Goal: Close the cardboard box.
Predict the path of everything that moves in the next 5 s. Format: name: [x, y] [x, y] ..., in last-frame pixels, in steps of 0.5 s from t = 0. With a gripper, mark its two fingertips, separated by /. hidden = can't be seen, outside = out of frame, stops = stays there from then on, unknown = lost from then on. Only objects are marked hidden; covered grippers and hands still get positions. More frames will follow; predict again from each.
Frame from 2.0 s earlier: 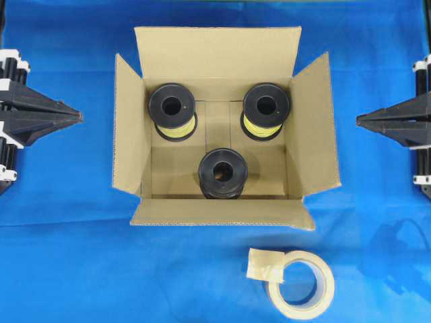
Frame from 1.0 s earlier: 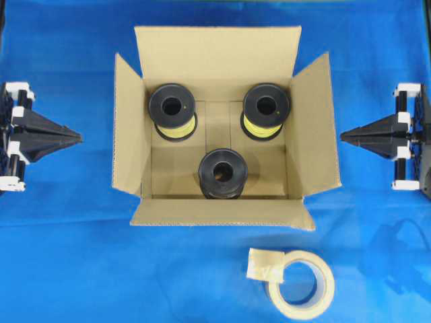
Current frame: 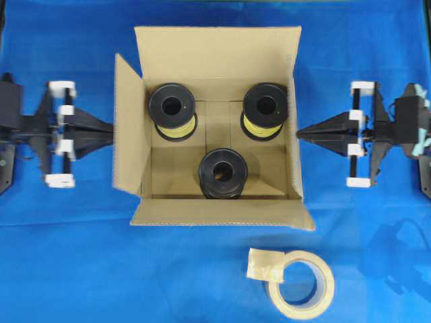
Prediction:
cardboard box: [214, 128] [217, 128] [220, 128] [221, 126] [220, 123] [220, 121] [220, 121] [220, 121] [220, 121] [220, 119] [220, 114]
robot's left gripper: [124, 134]/[124, 137] [161, 128]/[161, 131] [174, 134]/[174, 136] [184, 135]/[185, 137] [219, 95]/[219, 98] [237, 71]/[238, 73] [242, 79]/[243, 81] stops
robot's right gripper: [300, 137]/[300, 131] [280, 136]/[281, 131] [267, 141]/[267, 136] [265, 142]/[265, 137] [259, 142]/[259, 137] [258, 142]/[259, 137] [258, 142]/[259, 137] [256, 147]/[257, 142] [273, 169]/[272, 163] [299, 257]/[296, 251] [283, 223]/[281, 217]

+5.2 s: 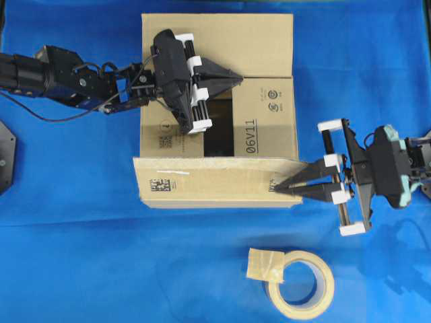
cardboard box: [220, 112] [220, 112] [220, 112] [220, 112] [220, 112] [220, 112] [220, 115] [220, 125] [220, 142] stops
robot's left gripper: [241, 79]/[241, 82] [241, 81]/[242, 84] [241, 82]/[242, 85] [240, 74]/[240, 76] outside outside [226, 10]/[227, 13] [231, 34]/[232, 37] [224, 79]/[224, 82] [211, 109]/[211, 112] [208, 112]/[209, 114]
robot's right gripper: [280, 195]/[279, 189] [277, 160]/[277, 155] [274, 160]/[274, 155] [274, 160]/[274, 155] [273, 160]/[274, 155] [273, 159]/[273, 154] [273, 159]/[273, 154] [273, 159]/[273, 154] [272, 159]/[273, 153] [272, 158]/[272, 153] [269, 144]/[270, 139]

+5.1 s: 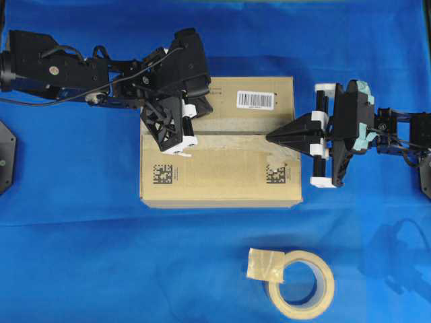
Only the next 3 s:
robot's left gripper: [208, 112]/[209, 114] [210, 114]/[210, 117] [204, 121]/[204, 123] [170, 119]/[170, 122] [161, 127]/[162, 130] [165, 136]/[165, 139] [165, 136]/[165, 139]

